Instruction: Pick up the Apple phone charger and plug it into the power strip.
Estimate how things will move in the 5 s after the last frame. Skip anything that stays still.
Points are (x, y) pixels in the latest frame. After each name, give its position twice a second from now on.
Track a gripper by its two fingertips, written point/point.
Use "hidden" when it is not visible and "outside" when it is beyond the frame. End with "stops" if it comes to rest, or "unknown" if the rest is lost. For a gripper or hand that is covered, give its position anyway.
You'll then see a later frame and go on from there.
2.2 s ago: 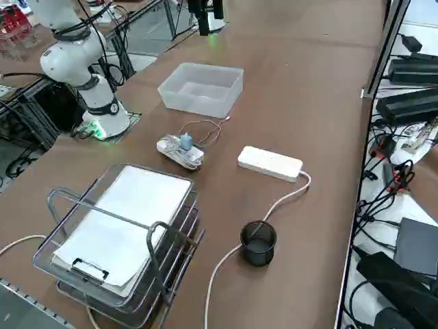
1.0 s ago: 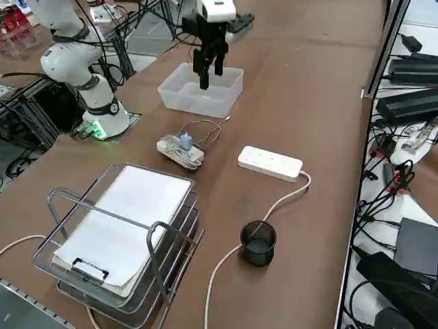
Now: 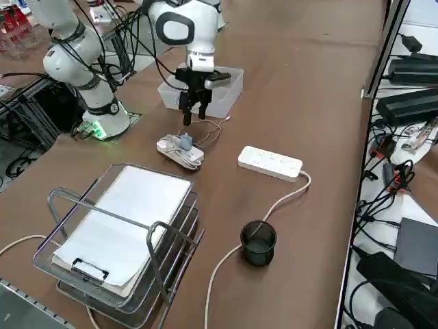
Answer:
light blue phone charger: (186, 142) (186, 142) (186, 142) (186, 142) (186, 142) (185, 142) (186, 139) (195, 132) (219, 124) (242, 116) (250, 124)
gripper: (187, 125)/(202, 119) (183, 137)/(197, 131) (181, 142)/(194, 136) (182, 143)/(192, 139) (182, 144)/(188, 141) (181, 144)/(187, 141) (183, 142)/(189, 139) (192, 128)/(198, 125) (217, 112)/(223, 107) (238, 118)/(243, 113) (247, 128)/(253, 122)

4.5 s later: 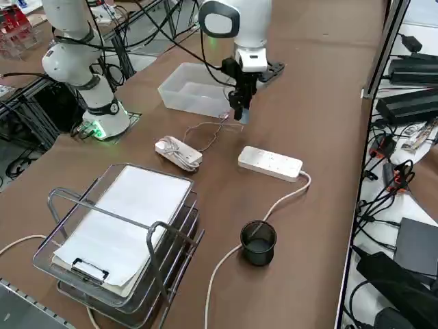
light blue phone charger: (242, 116) (250, 124) (252, 132) (251, 139) (249, 143) (249, 144) stops
gripper: (238, 118)/(243, 113) (247, 128)/(253, 122) (249, 135)/(254, 129) (246, 144)/(251, 138) (246, 147)/(251, 141) stops

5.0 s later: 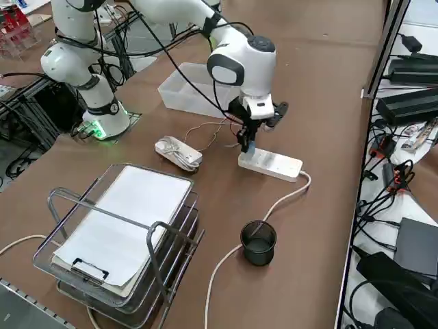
gripper: (245, 150)/(250, 144) (245, 151)/(250, 145) (245, 151)/(250, 145) (245, 151)/(250, 145) (244, 153)/(250, 146) (242, 155)/(254, 140) (245, 142)/(258, 127) (245, 104)/(259, 88) (233, 64)/(247, 49) (221, 45)/(234, 30) (205, 43)/(219, 28)

